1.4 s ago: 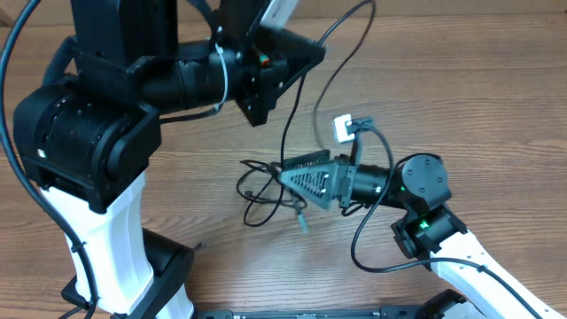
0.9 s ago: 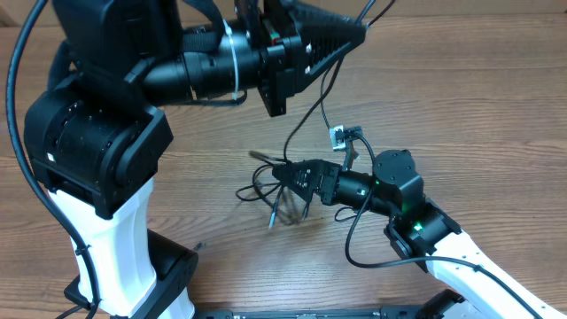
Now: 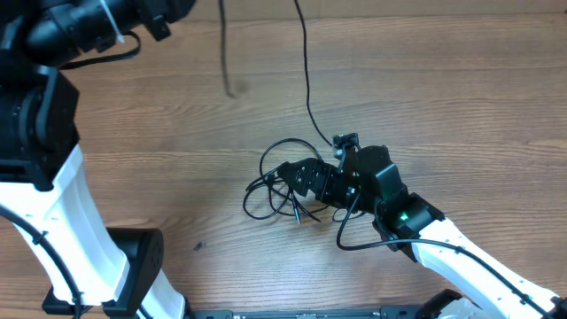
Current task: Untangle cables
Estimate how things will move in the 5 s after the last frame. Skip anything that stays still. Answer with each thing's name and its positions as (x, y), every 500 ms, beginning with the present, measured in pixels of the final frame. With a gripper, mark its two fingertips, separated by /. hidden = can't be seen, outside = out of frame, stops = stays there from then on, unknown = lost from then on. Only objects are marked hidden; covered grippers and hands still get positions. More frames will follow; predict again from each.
black cable with USB plug: (276, 55) (201, 70) (125, 84) (120, 78) (172, 60) (145, 74) (118, 89) (120, 96) stops
long black cable: (283, 193) (283, 193) (283, 193) (283, 193) (283, 193) (283, 193) (283, 193) (283, 193) (285, 204) (286, 223) (287, 233)
black cable with silver plugs: (286, 179) (286, 179) (286, 179) (286, 179) (286, 179) (286, 179) (286, 179) (286, 179) (288, 186) (289, 199) (289, 206)
robot's left gripper: outside outside outside outside outside (69, 38)/(69, 38) outside/(16, 65) (15, 91)/(25, 53) (45, 42)/(74, 19) (181, 26)/(221, 37) (269, 59)/(312, 81)
robot's right gripper: (281, 171)/(305, 181) (281, 171)/(305, 181) (281, 171)/(305, 181) (281, 171)/(305, 181) (281, 170)/(306, 180) (282, 169)/(307, 180) (284, 172)/(311, 182) (285, 170)/(311, 180) (294, 159)/(320, 171) (318, 172)/(349, 184) (363, 175)/(395, 198)

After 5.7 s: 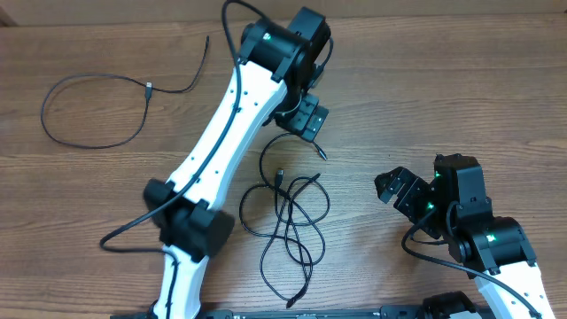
long black cable: (287, 233) (287, 233) (287, 233) (287, 233) (287, 233) (287, 233) (287, 233) (283, 233) (292, 139) (236, 95) (223, 89)
black cable with silver plugs: (289, 206) (289, 206) (289, 206) (289, 206) (289, 206) (289, 206) (289, 206) (289, 206) (304, 144) (297, 141) (294, 150)
robot's left gripper: (266, 114)/(309, 135) (249, 166)/(293, 193) (263, 185)/(301, 213) (267, 199)/(303, 220) (276, 202)/(296, 212) (274, 200)/(289, 207) (275, 204)/(285, 208) (274, 212)/(274, 212) (292, 104)/(293, 104) outside outside

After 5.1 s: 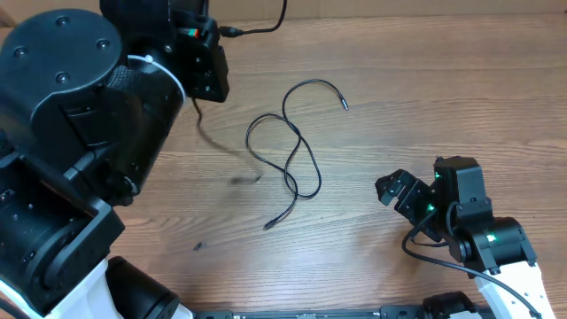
long black cable: (223, 89) (188, 89) (174, 108) (167, 117) (133, 133) (128, 140) (107, 157) (95, 172) stops
robot's left gripper: outside (155, 36)/(155, 36) (144, 38)/(144, 38) (126, 56)/(126, 56) (82, 76)/(82, 76) (66, 93)/(66, 93) (4, 125)/(4, 124) outside (20, 120)/(26, 87) (133, 70)/(169, 57) (228, 92)/(269, 101)

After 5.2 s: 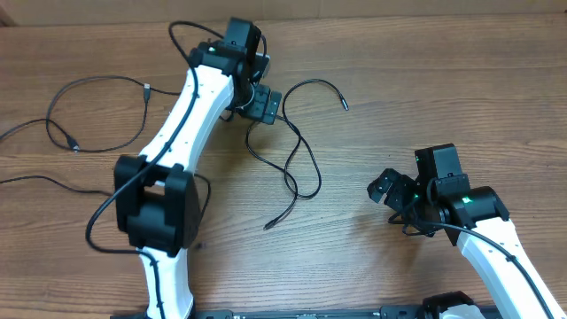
black cable with silver plugs: (294, 152) (294, 152) (292, 139) (277, 74) (247, 49) (244, 93) (273, 116) (305, 140) (337, 164) (270, 159) (178, 147)
robot's left gripper: (232, 105)/(271, 115) (232, 131)/(268, 140) (250, 136)/(250, 136) (247, 33)/(247, 33) (197, 1)/(198, 1) (213, 61)/(214, 61) (249, 86)/(250, 86) (297, 103)/(297, 103) (339, 135)/(339, 136) (284, 114)/(284, 115) (118, 113)/(119, 113)
robot's right gripper: (372, 189)/(407, 213) (372, 189)/(407, 213) (372, 189)/(407, 212) (372, 189)/(407, 213) (371, 191)/(406, 215) (350, 178)/(381, 196) (326, 145)/(340, 150) (329, 130)/(334, 126) (327, 119)/(339, 129) (334, 134)/(356, 151) (337, 141)/(361, 160)

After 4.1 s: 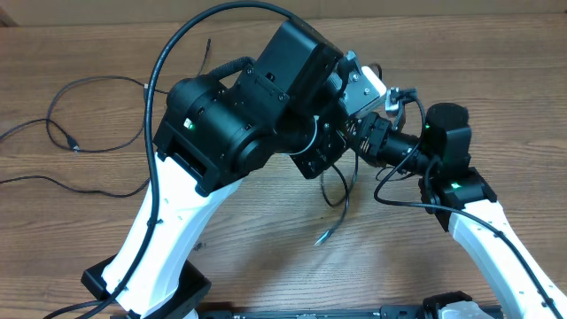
black cable with silver plugs: (344, 168) (252, 156) (160, 145) (118, 138) (173, 143) (220, 147) (223, 160) (206, 186) (206, 214) (213, 208) (214, 199)
robot's left gripper: (339, 135)/(339, 136) (256, 114)/(256, 114) (86, 111)/(86, 111) (77, 110)/(78, 110) (186, 91)/(186, 91) (197, 96)/(197, 96) (184, 121)/(184, 121) (162, 151)/(162, 151) (165, 179)/(165, 179) (159, 183)/(159, 183) (179, 172)/(179, 172)
robot's right gripper: (327, 121)/(341, 134) (335, 135)/(358, 152) (337, 142)/(361, 161) stops

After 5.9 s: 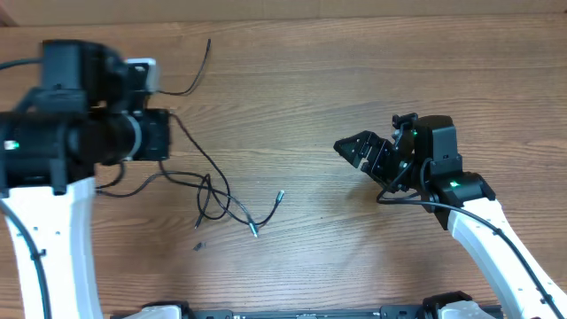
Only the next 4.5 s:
black cable with silver plugs: (215, 182) (184, 175) (158, 183) (128, 197) (93, 222) (71, 232) (66, 238) stops
robot's left gripper: (167, 134)/(167, 134) (116, 137)/(116, 136) (77, 166)/(78, 165) (28, 207)/(28, 206) outside outside (16, 185)/(30, 142) (171, 112)/(211, 108) (248, 126)/(291, 143) (247, 128)/(291, 141)

